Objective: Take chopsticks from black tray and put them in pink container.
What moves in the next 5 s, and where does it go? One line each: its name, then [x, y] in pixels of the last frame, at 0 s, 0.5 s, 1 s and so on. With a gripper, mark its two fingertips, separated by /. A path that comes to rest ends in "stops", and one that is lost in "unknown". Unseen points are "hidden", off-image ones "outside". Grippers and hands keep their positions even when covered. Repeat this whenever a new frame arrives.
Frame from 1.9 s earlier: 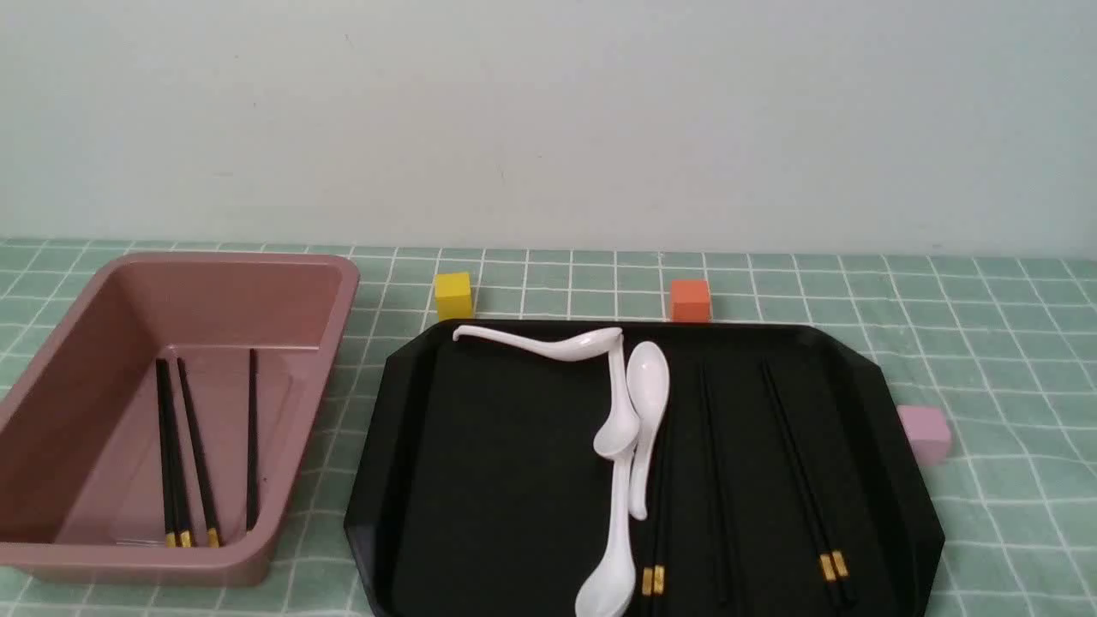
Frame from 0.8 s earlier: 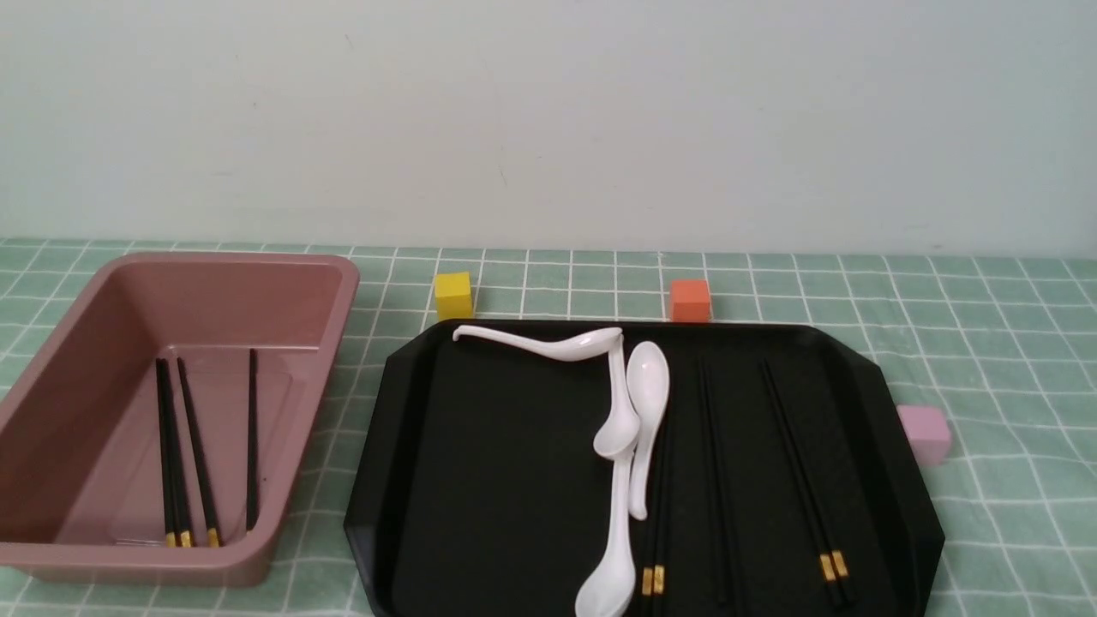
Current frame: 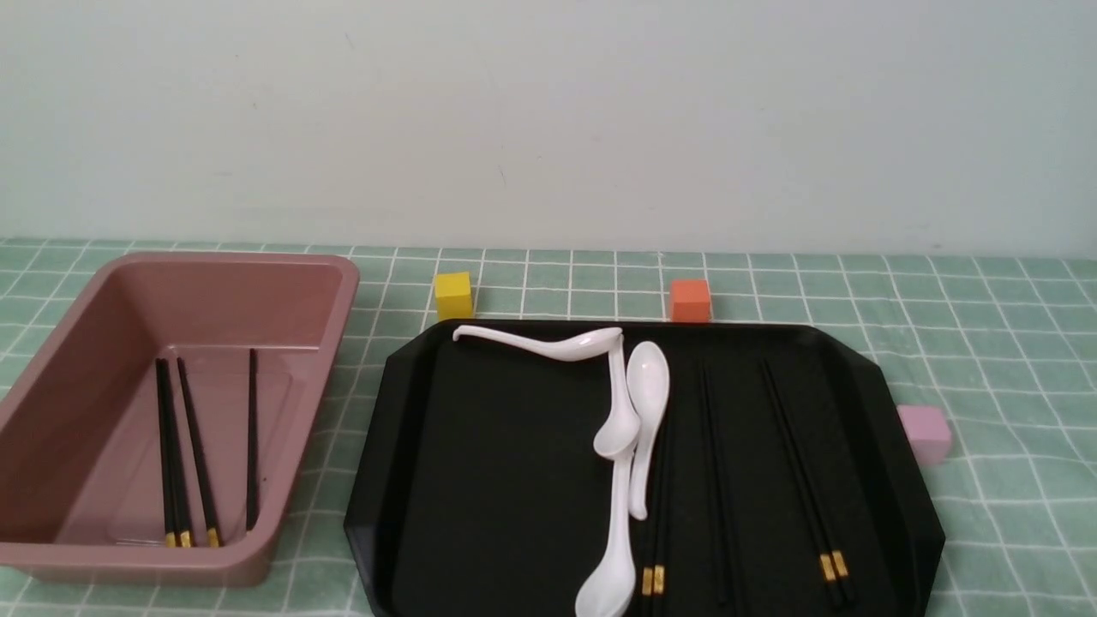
pair of black chopsticks with gold bands: [660, 485] [660, 485] [660, 485] [660, 485] [660, 485] [660, 485] [667, 484] [673, 459] [495, 367] [125, 295] [190, 420]
robot's right gripper: outside outside outside outside [647, 567]/[702, 564] [636, 572]/[691, 574] [659, 575]/[687, 575] [684, 564]/[707, 565] [548, 415]/[571, 419] [123, 414]/[150, 414] [104, 454]/[157, 446]

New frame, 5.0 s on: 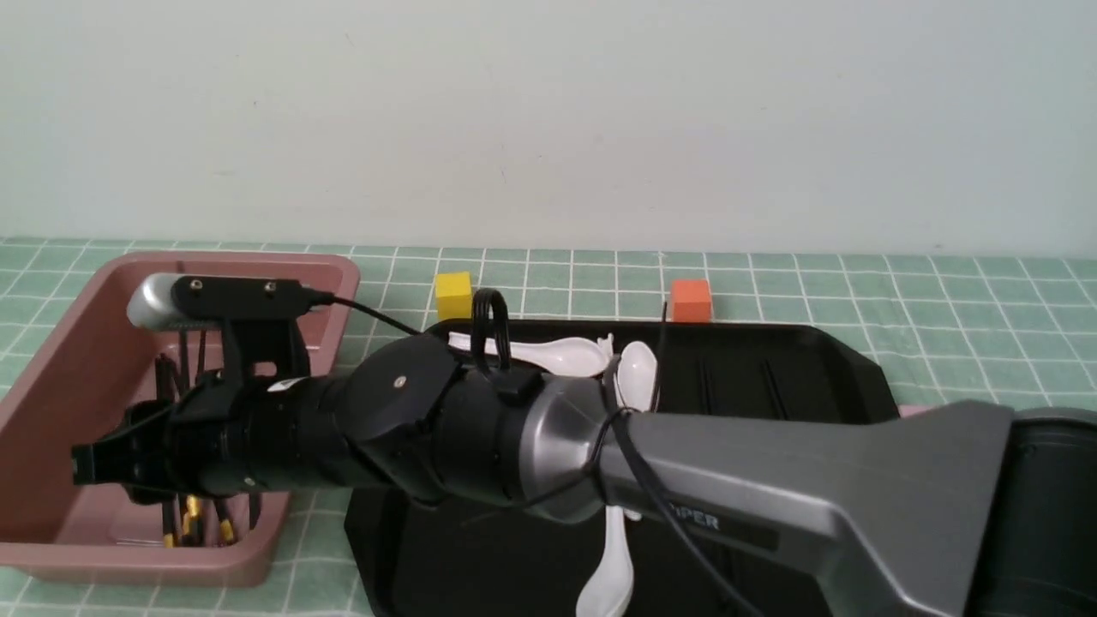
pair of black chopsticks with gold bands: [190, 420] [192, 451] stops
robot's right gripper: [104, 454]/[157, 446] [248, 434]/[249, 434] [836, 253]/[838, 252] [1094, 445]/[1095, 443] [1034, 492]/[1036, 488] [1031, 495]/[1034, 491] [1095, 498]/outside outside outside stops

